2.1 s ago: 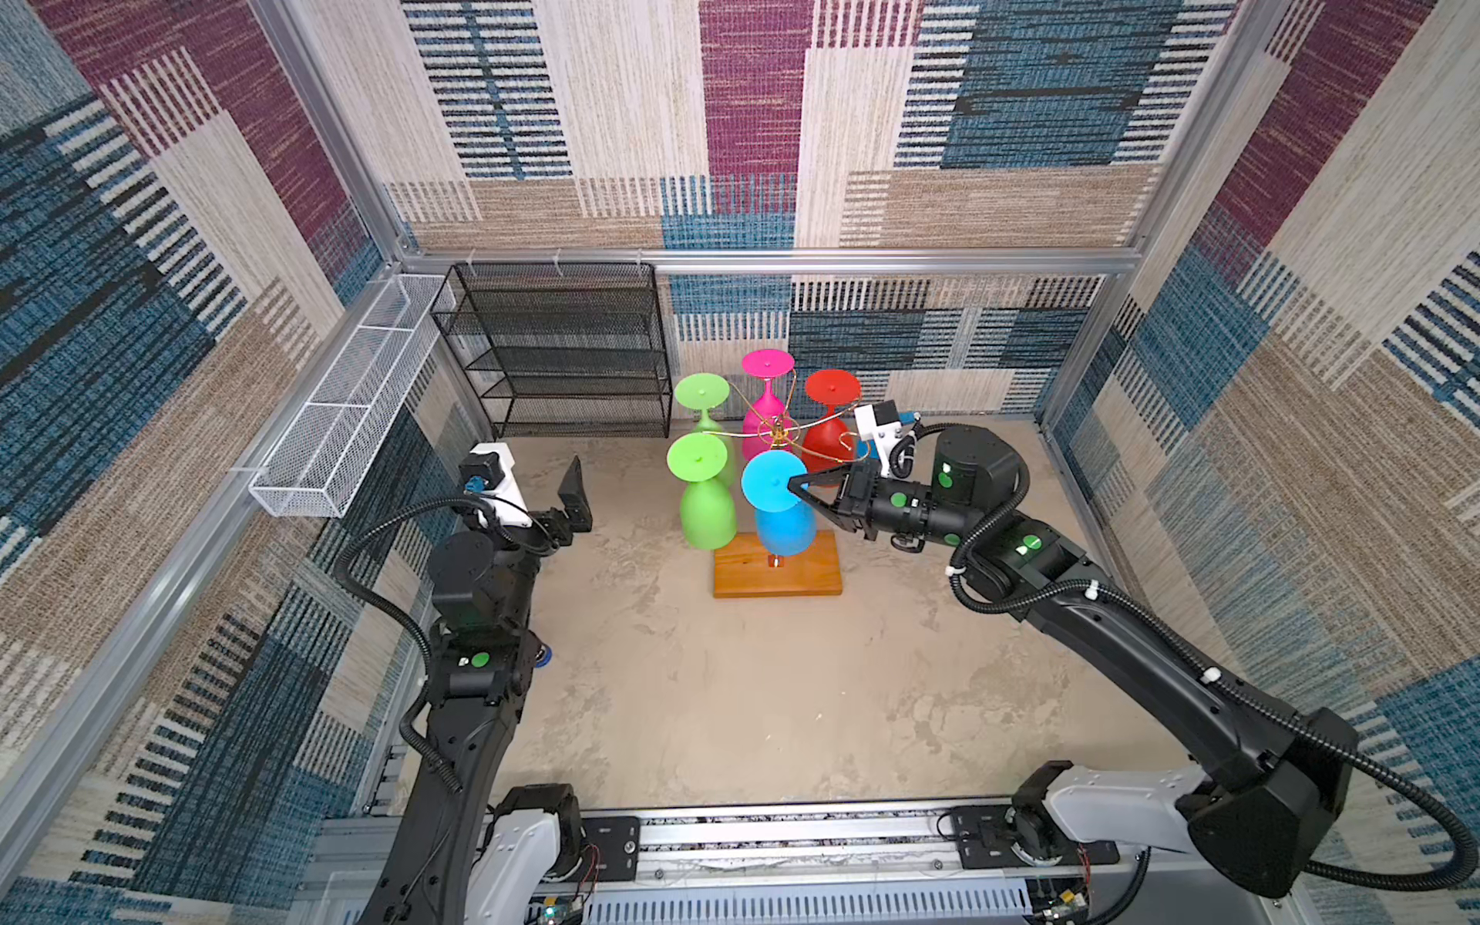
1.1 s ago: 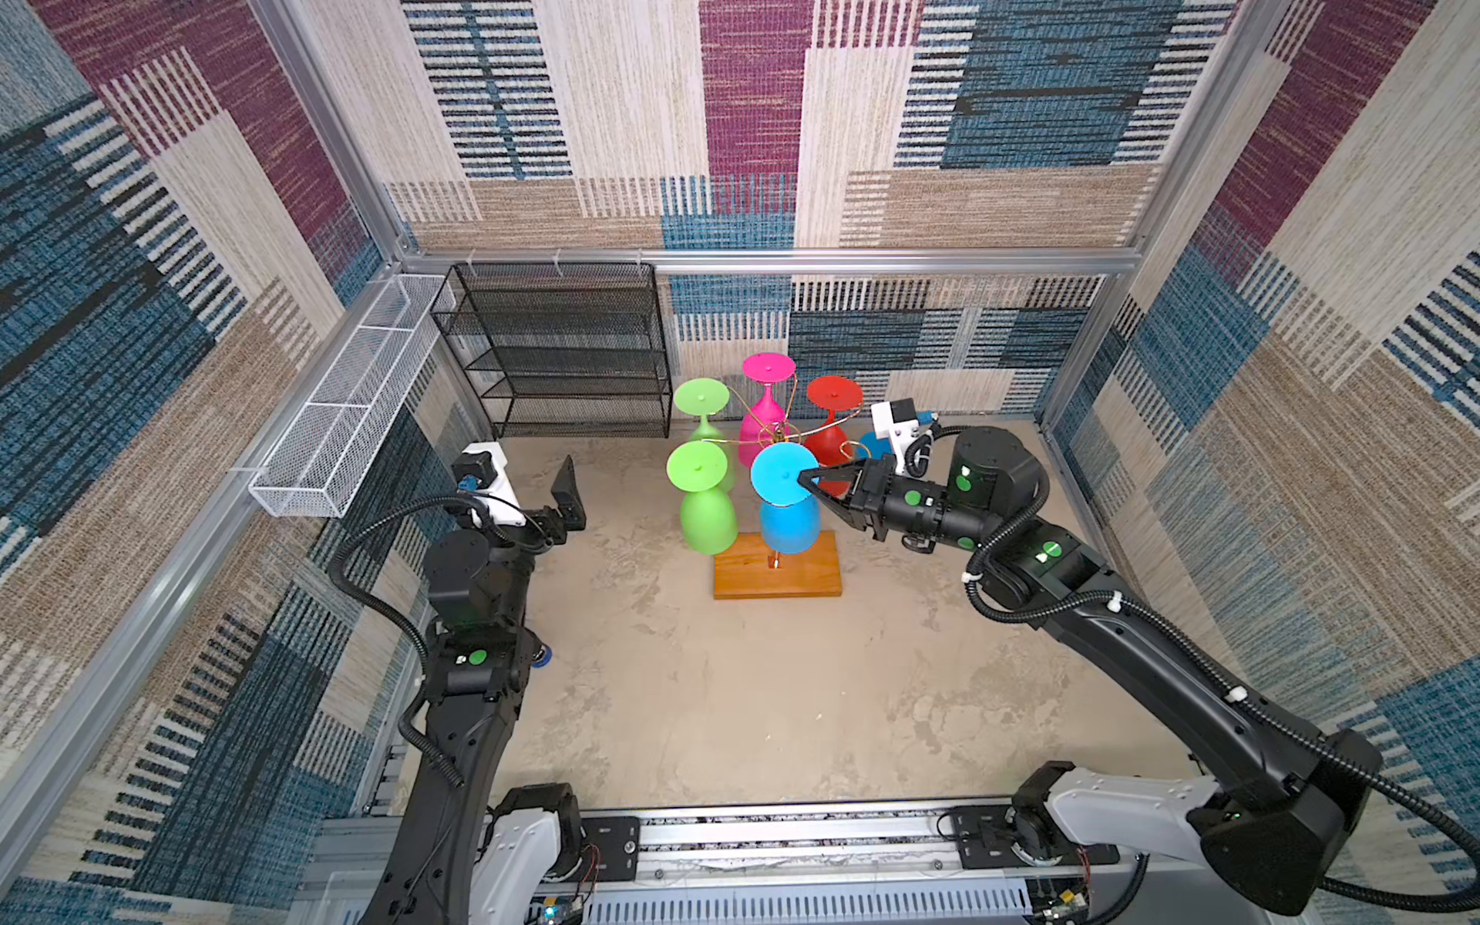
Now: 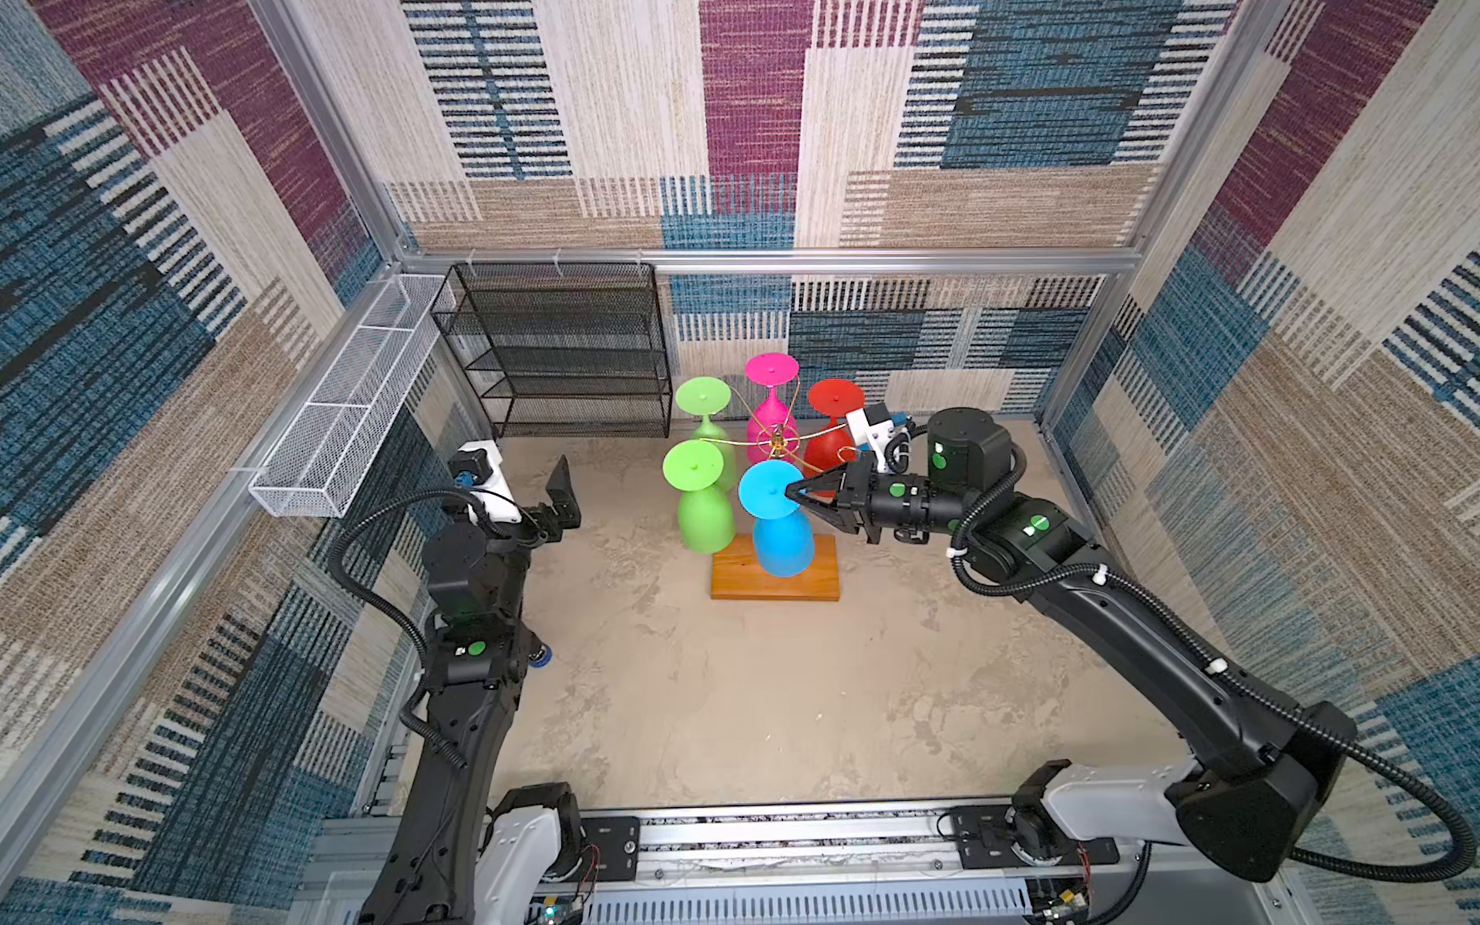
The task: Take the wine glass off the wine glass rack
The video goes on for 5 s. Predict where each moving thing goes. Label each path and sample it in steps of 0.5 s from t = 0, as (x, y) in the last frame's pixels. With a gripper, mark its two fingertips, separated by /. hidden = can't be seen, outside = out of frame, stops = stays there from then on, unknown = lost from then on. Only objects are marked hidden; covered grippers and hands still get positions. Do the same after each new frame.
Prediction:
blue wine glass: (777, 520) (772, 518) (770, 511) (773, 511) (782, 513) (789, 511) (798, 509) (809, 509) (828, 518) (874, 534) (950, 466)
robot's right gripper: (786, 492)/(787, 494) (779, 489)/(780, 492) (776, 481)/(777, 484) (780, 480)/(782, 482) (793, 481)/(794, 483) (798, 475)/(799, 478) (810, 478)/(811, 481) (822, 479)/(822, 481) (841, 492)/(842, 495) (888, 510)/(889, 513) (964, 472)/(965, 474)

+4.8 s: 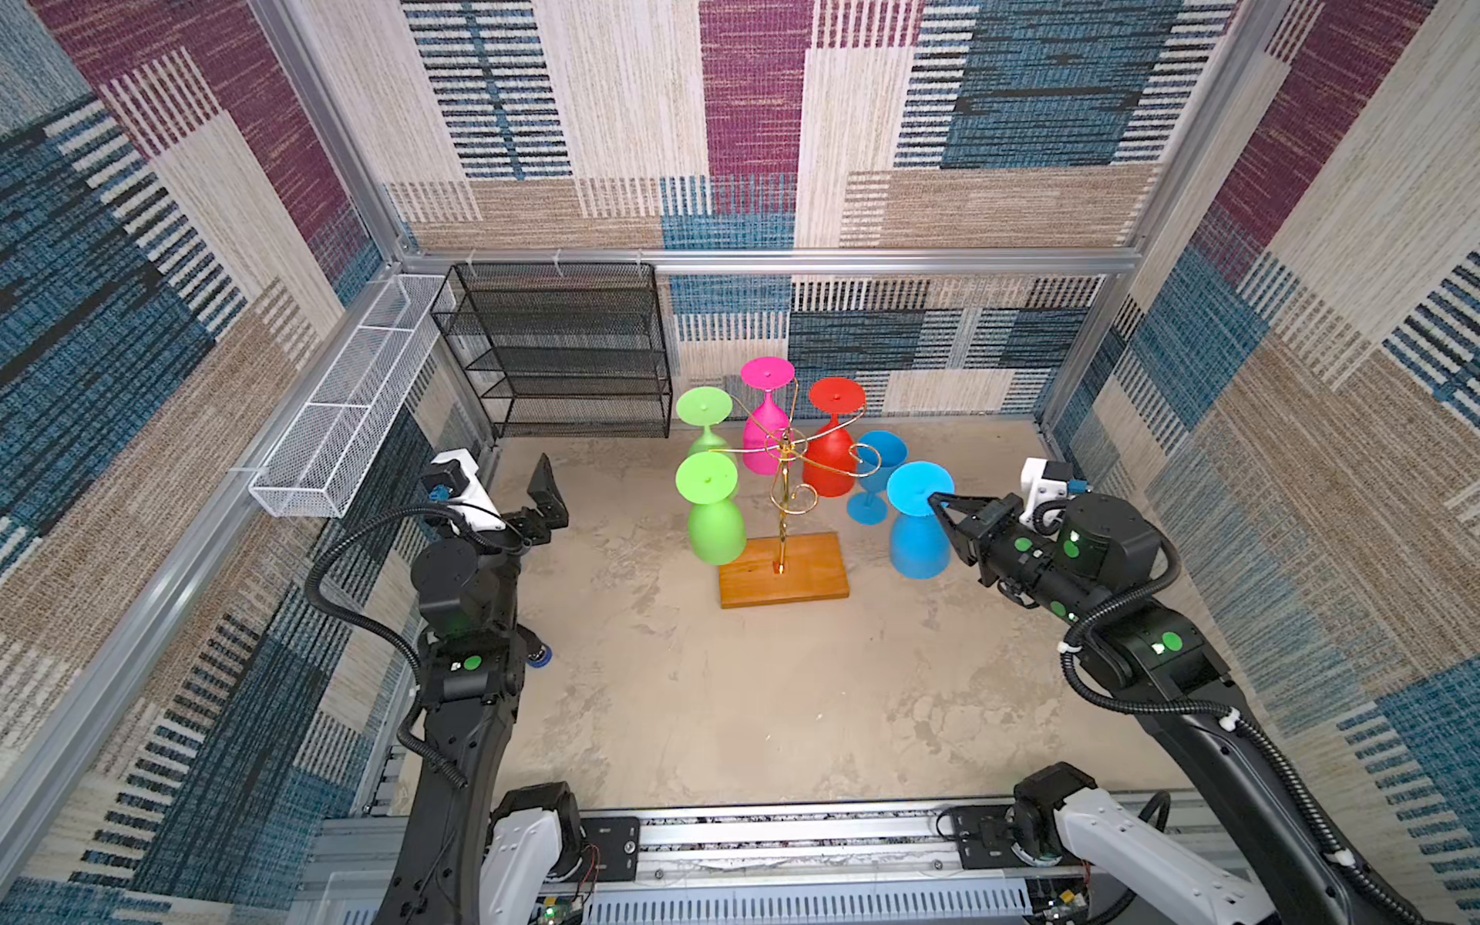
blue wine glass: (920, 520) (994, 384) (946, 282) (857, 295) (782, 306) (763, 309) (744, 312) (725, 314) (710, 314) (713, 322) (716, 324)
robot's left gripper: (471, 470)/(543, 457) (496, 395)/(559, 399) (646, 345)/(668, 360) (725, 324)/(725, 330) (744, 346)/(744, 355) (749, 358)/(750, 363) (744, 357)/(744, 357) (713, 327)/(713, 327) stops
robot's right gripper: (933, 496)/(933, 499) (996, 380)/(998, 382) (927, 312)/(930, 310) (834, 338)/(836, 335) (799, 351)/(800, 348) (778, 357)/(779, 354) (776, 356)/(777, 353) (810, 409)/(855, 359) (771, 404)/(817, 330) (717, 373)/(753, 293) (682, 366)/(712, 295)

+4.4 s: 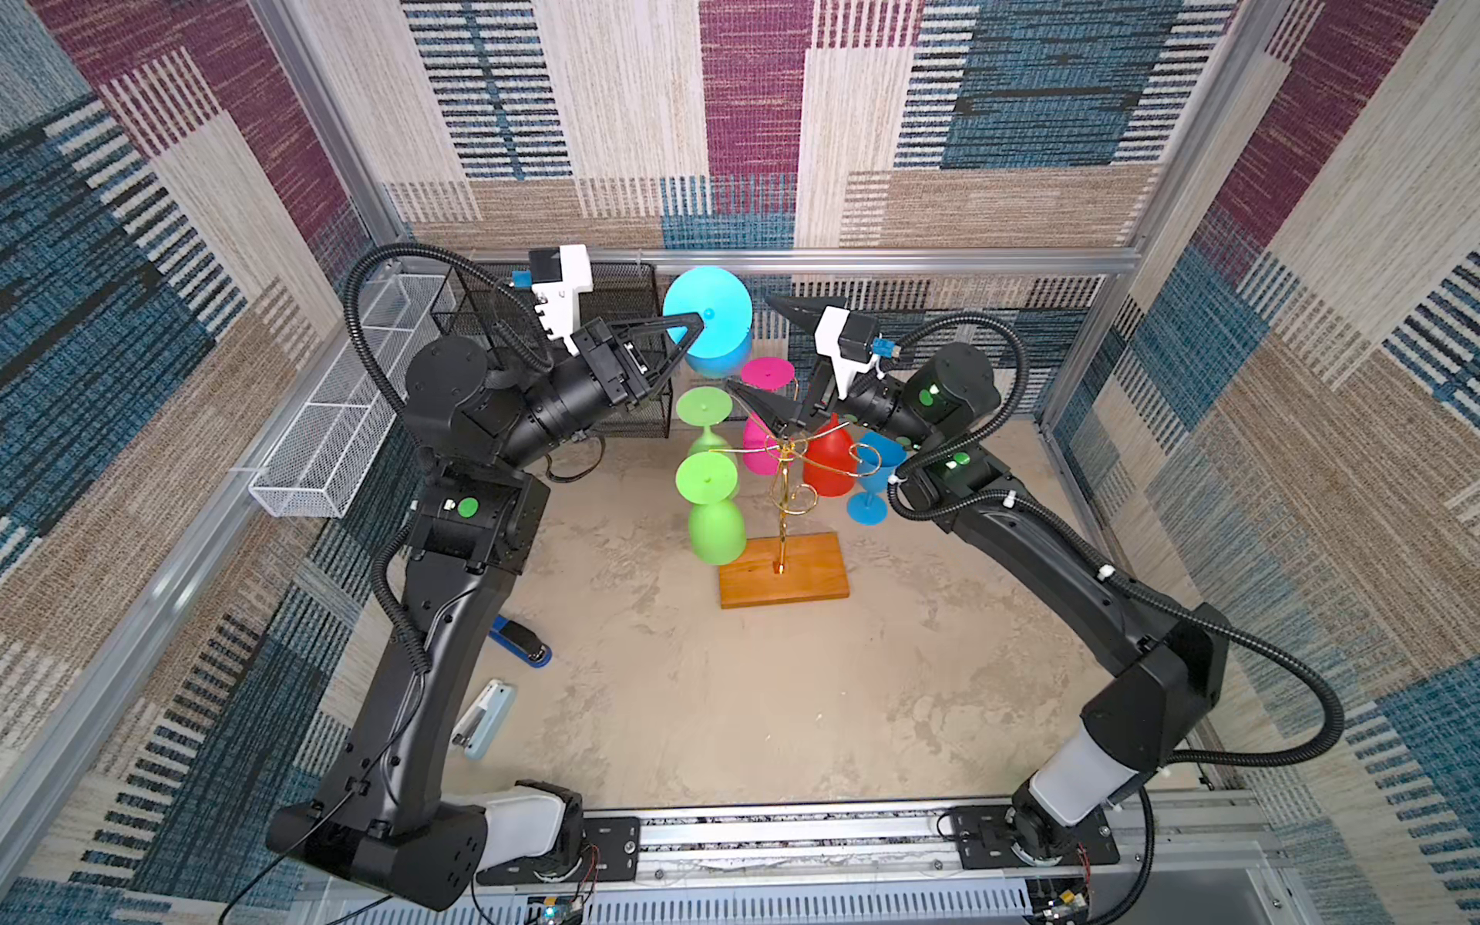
blue wine glass: (712, 321) (716, 324) (719, 326) (721, 328) (720, 327) (732, 321) (730, 379) (629, 528) (464, 579) hidden (456, 578)
robot's left gripper: (700, 322)/(700, 321) (703, 321)/(703, 320) (706, 326)/(706, 325) (704, 325)/(704, 324) (704, 324)/(704, 323) (697, 321)/(697, 309) (654, 328)/(678, 338) (629, 320)/(665, 338) (537, 394)/(578, 393) (518, 498)/(555, 493) (467, 565)/(502, 563)
robot's right gripper: (727, 379)/(765, 299) (682, 364)/(712, 293) (692, 376)/(725, 303) (698, 374)/(733, 300) (700, 366)/(728, 310) (707, 352)/(737, 303) (762, 354)/(790, 326) (786, 377)/(815, 353) (804, 389)/(855, 349) (825, 396)/(881, 364) (875, 422)/(921, 400)

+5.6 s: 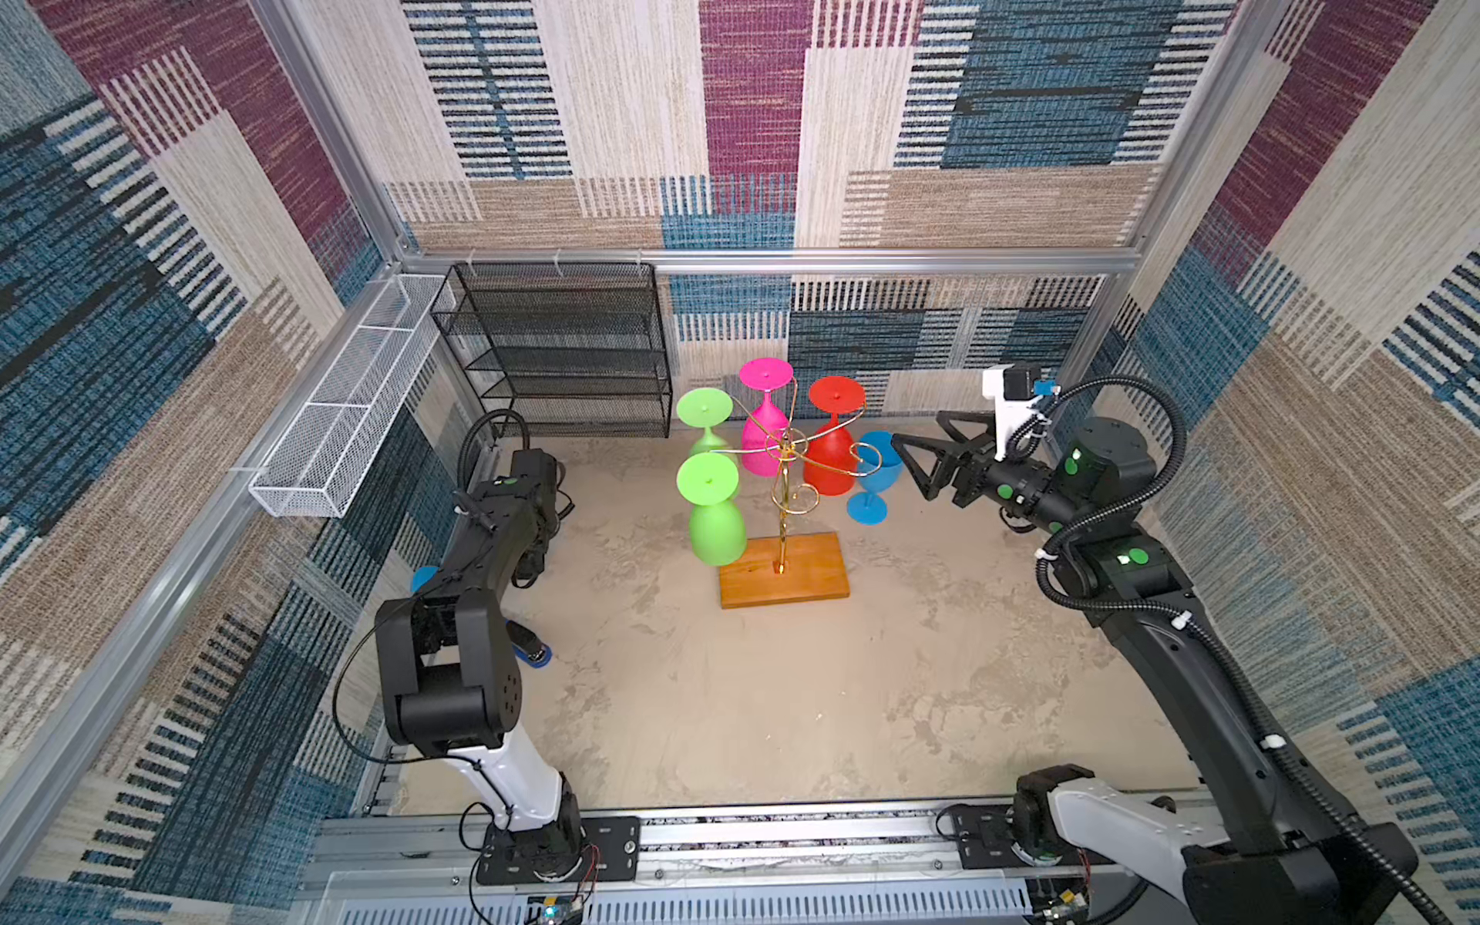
blue wine glass: (458, 573) (469, 571) (479, 569) (481, 564) (497, 553) (550, 528) (603, 491) (608, 499) (612, 510) stops
robot's left gripper: (470, 571)/(499, 573) (465, 571)/(490, 571) (461, 577)/(474, 576) (459, 572)/(460, 572) (472, 566)/(474, 566) (512, 529)/(513, 528) (572, 497)/(573, 497) (582, 491)/(583, 491) (584, 508)/(586, 508) (580, 504)/(594, 505) (578, 475)/(601, 476)

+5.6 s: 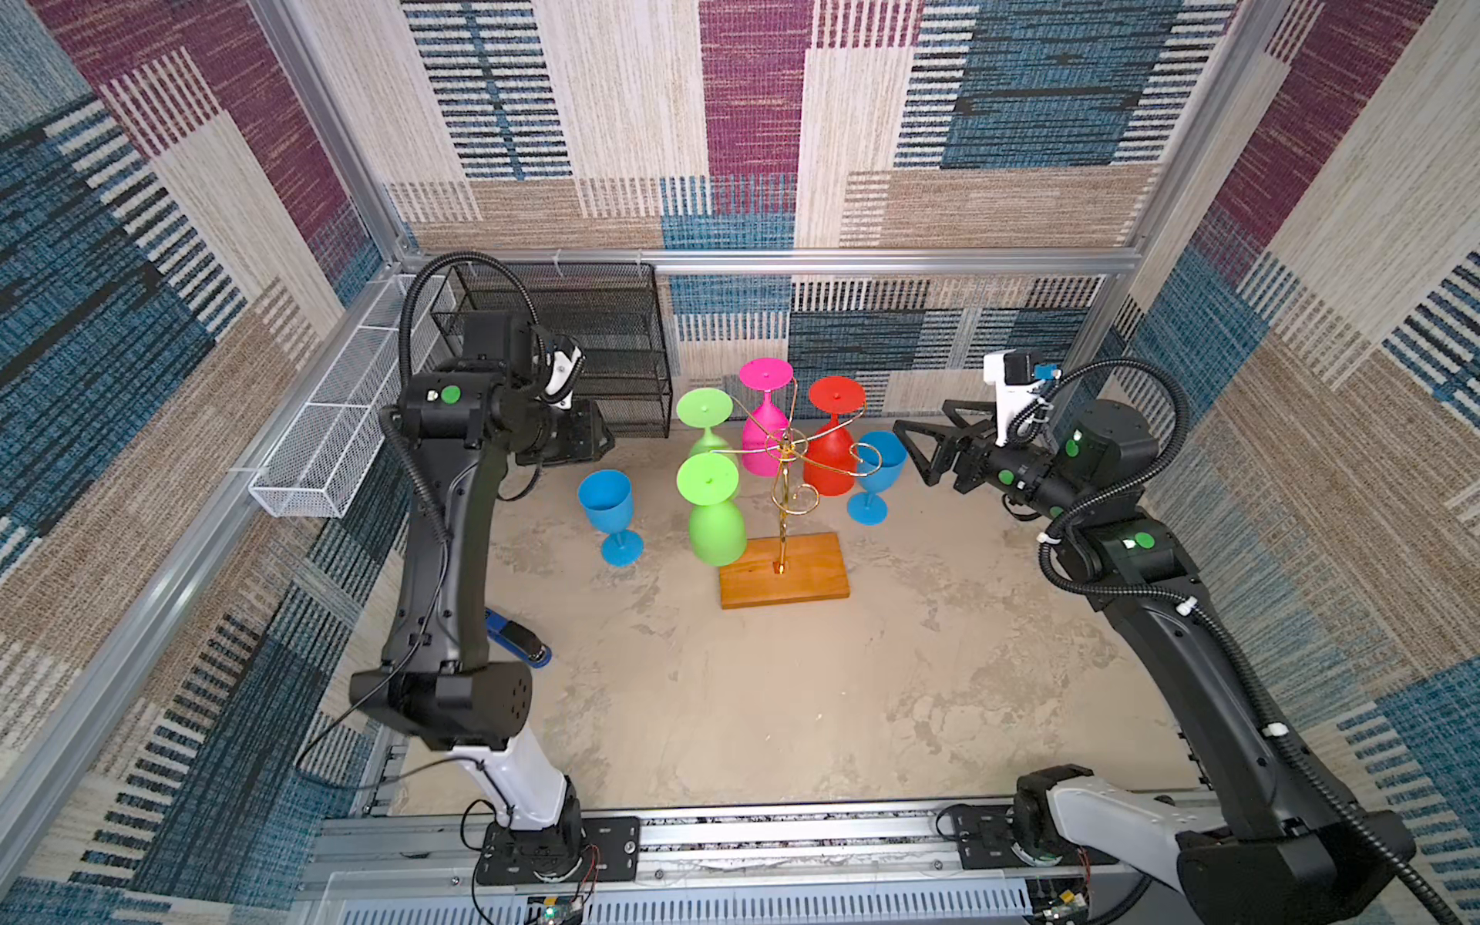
green wine glass: (712, 509) (712, 509) (712, 509) (712, 509) (714, 509) (709, 495) (702, 493) (699, 493) (703, 473) (709, 467) (719, 472)
robot's left gripper: (593, 446)/(616, 443) (620, 474)/(641, 465) (660, 456)/(673, 446) (678, 470)/(693, 461) (686, 482)/(695, 476) (695, 479)/(697, 478) (694, 477)/(695, 477) (689, 472)/(690, 471) (689, 451)/(690, 450) (697, 442)/(698, 441) (708, 453)/(709, 452)

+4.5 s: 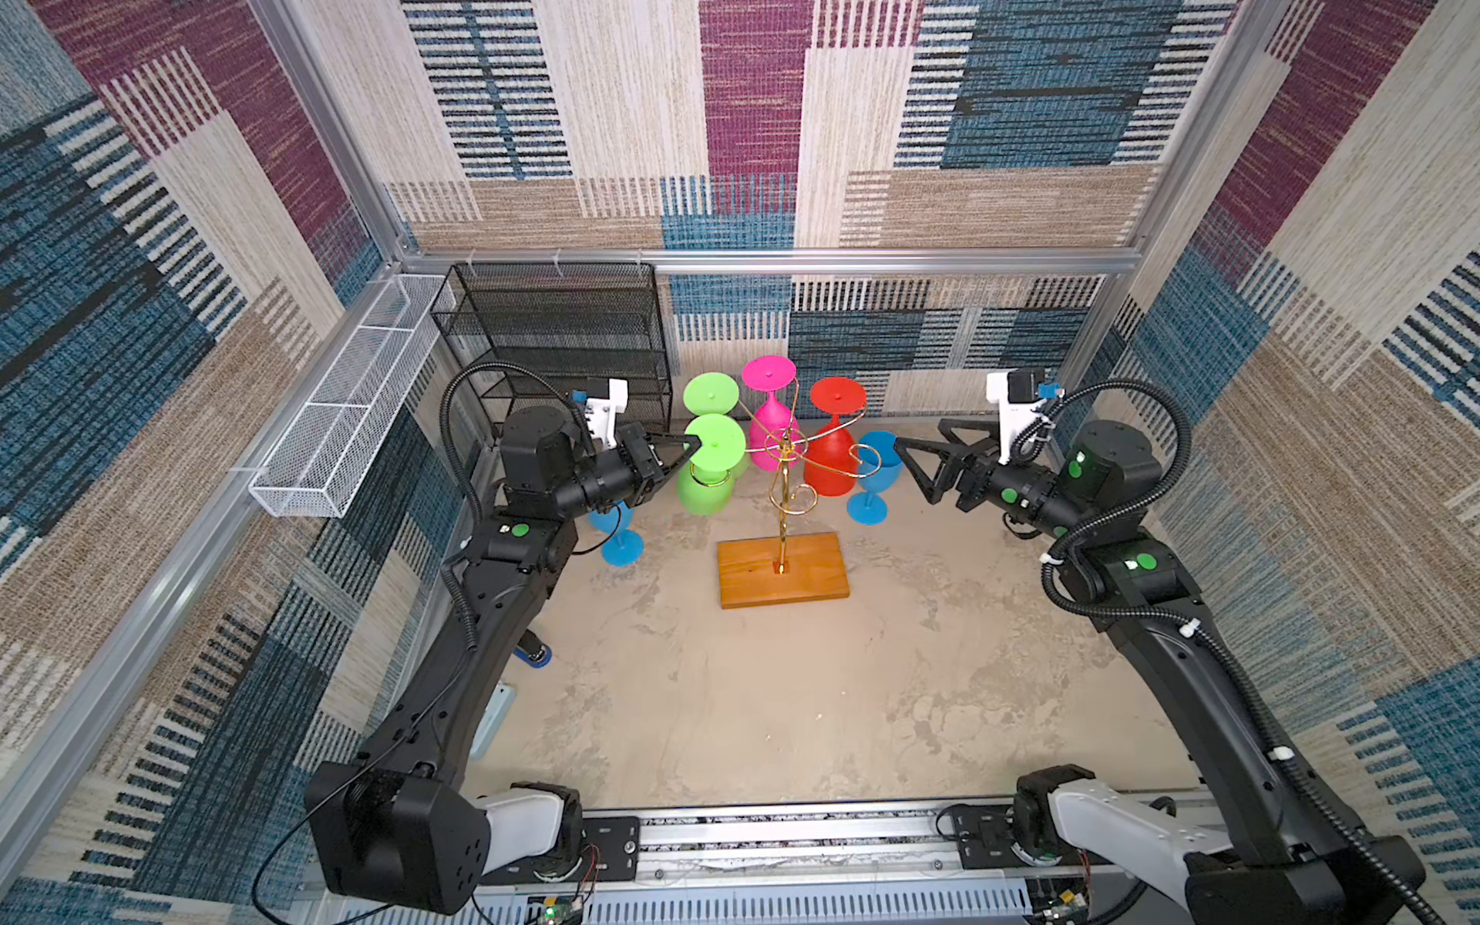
green wine glass: (710, 467) (719, 473) (721, 477) (727, 476) (731, 486) (720, 501) (678, 503) (637, 469) (619, 403) (675, 374) (726, 370)
robot's left gripper: (698, 442)/(699, 441) (709, 454)/(710, 453) (710, 463)/(711, 462) (716, 454)/(717, 453) (719, 468)/(720, 467) (713, 479)/(714, 478) (676, 496)/(676, 496) (603, 453)/(603, 452) (553, 380)/(553, 379) (644, 353)/(644, 352) (680, 352)/(680, 351)
robot's right gripper: (897, 442)/(939, 425) (897, 441)/(938, 425) (898, 441)/(940, 425) (899, 442)/(942, 425) (899, 442)/(941, 425) (899, 442)/(941, 425) (900, 438)/(943, 421) (904, 430)/(950, 411) (844, 447)/(892, 390) (763, 440)/(806, 359) (726, 417)/(765, 343)

